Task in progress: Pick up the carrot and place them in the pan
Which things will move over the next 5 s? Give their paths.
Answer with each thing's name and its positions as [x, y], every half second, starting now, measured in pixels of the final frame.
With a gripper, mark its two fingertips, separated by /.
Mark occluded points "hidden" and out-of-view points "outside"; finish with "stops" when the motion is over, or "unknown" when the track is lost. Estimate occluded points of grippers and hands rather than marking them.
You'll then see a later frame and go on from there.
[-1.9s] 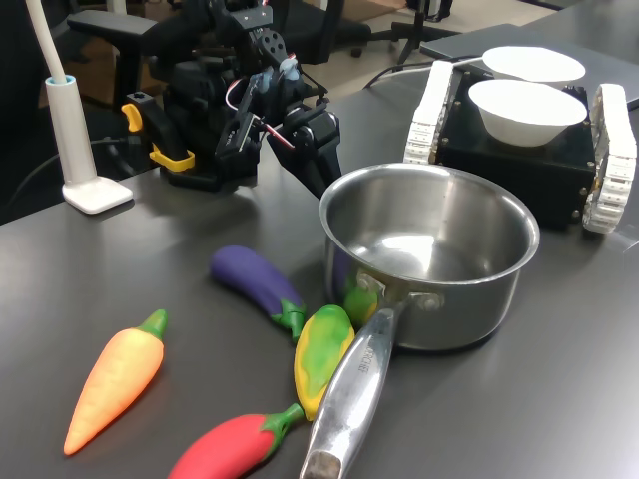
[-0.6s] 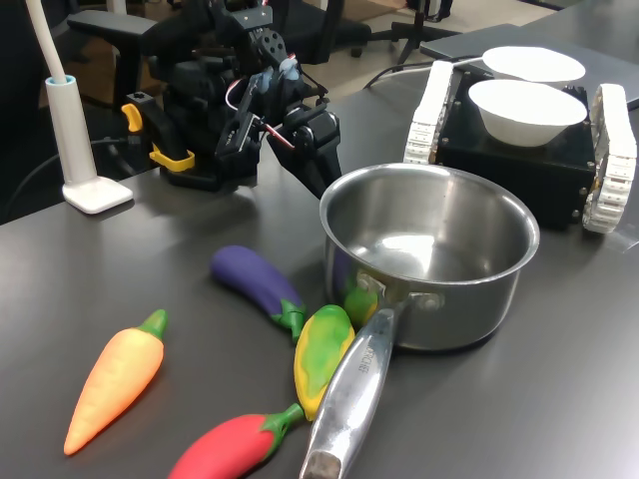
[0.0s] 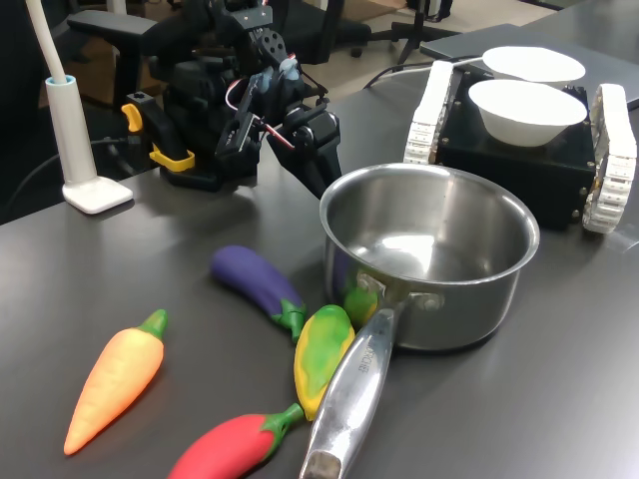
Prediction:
black robot gripper: [333, 208]/[339, 204] [333, 208]/[339, 204] [333, 208]/[339, 204] [330, 206]/[336, 202] [325, 186]/[330, 182] [319, 160]/[324, 155] [316, 118]/[321, 112] [306, 72]/[313, 65] [289, 48]/[295, 42] [266, 33]/[272, 27] [234, 51]/[240, 41]

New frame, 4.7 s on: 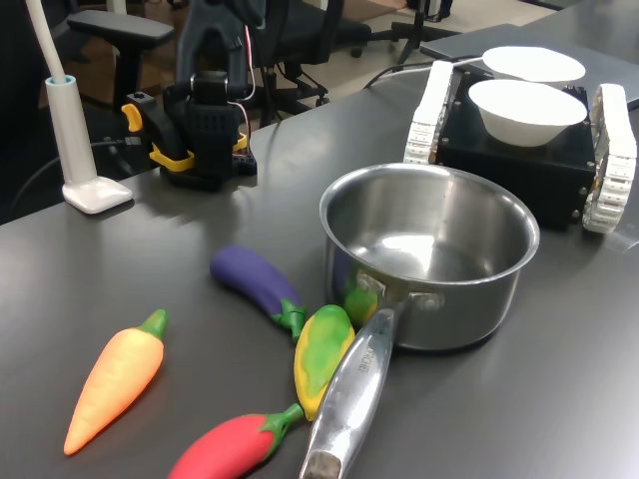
black robot gripper: [256, 28]/[262, 22] [220, 67]/[226, 54] [184, 106]/[190, 85] [149, 145]/[154, 117] [148, 179]/[160, 148] [138, 211]/[147, 193] [118, 234]/[131, 222] [99, 257]/[116, 251] [88, 284]/[116, 283] [70, 309]/[113, 306] [67, 342]/[113, 343]

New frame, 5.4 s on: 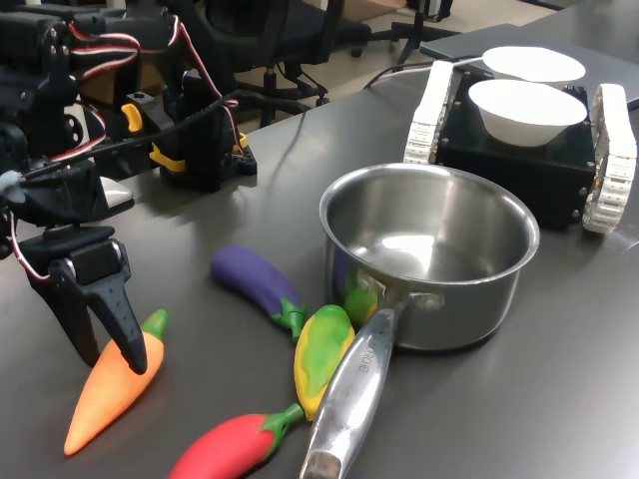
orange toy carrot: [117, 379] [122, 381] [121, 381] [120, 381] [113, 384] [106, 387] [99, 382] [98, 371] [110, 318] [130, 241] [163, 170]
black robot gripper: [94, 364]/[140, 371] [95, 380]/[144, 392] [105, 371]/[153, 386] [112, 365]/[159, 381] [101, 367]/[144, 388] [94, 371]/[135, 391] [97, 370]/[120, 385] [103, 361]/[116, 374] [119, 308]/[132, 320] [139, 235]/[153, 244] [170, 169]/[184, 174]

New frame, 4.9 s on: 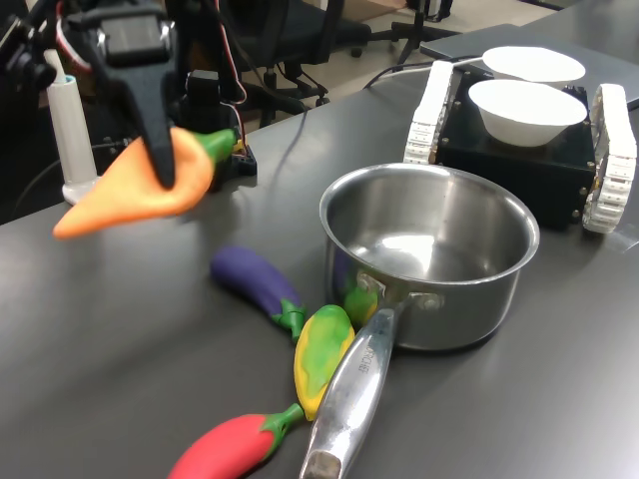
orange toy carrot: [147, 183] [226, 122] [332, 86] [401, 93] [426, 126] [425, 154] [427, 166] [426, 177] [423, 183] [422, 188] [426, 209]
black robot gripper: [154, 181]/[168, 187] [234, 123]/[247, 125] [337, 87]/[350, 86] [402, 93]/[415, 89] [425, 127]/[438, 123] [423, 155]/[436, 152] [426, 166]/[439, 163] [426, 177]/[439, 175] [416, 184]/[442, 177] [405, 191]/[445, 179] [402, 197]/[443, 179]

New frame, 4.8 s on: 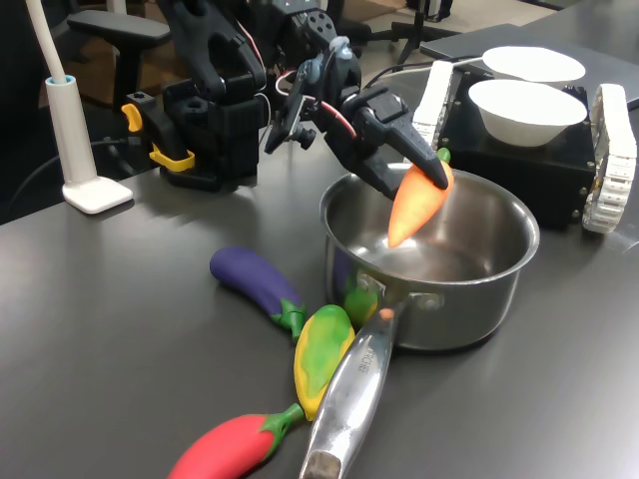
orange toy carrot: [420, 197] [434, 227] [448, 256] [447, 273] [429, 269] stops
black robot gripper: [401, 202]/[444, 187] [403, 191]/[442, 168] [404, 180]/[439, 150] [401, 155]/[424, 128] [391, 112]/[394, 103] [378, 86]/[382, 80] [368, 78]/[372, 72] [360, 96]/[364, 89] [353, 120]/[357, 113] [342, 143]/[346, 137] [329, 169]/[333, 163]

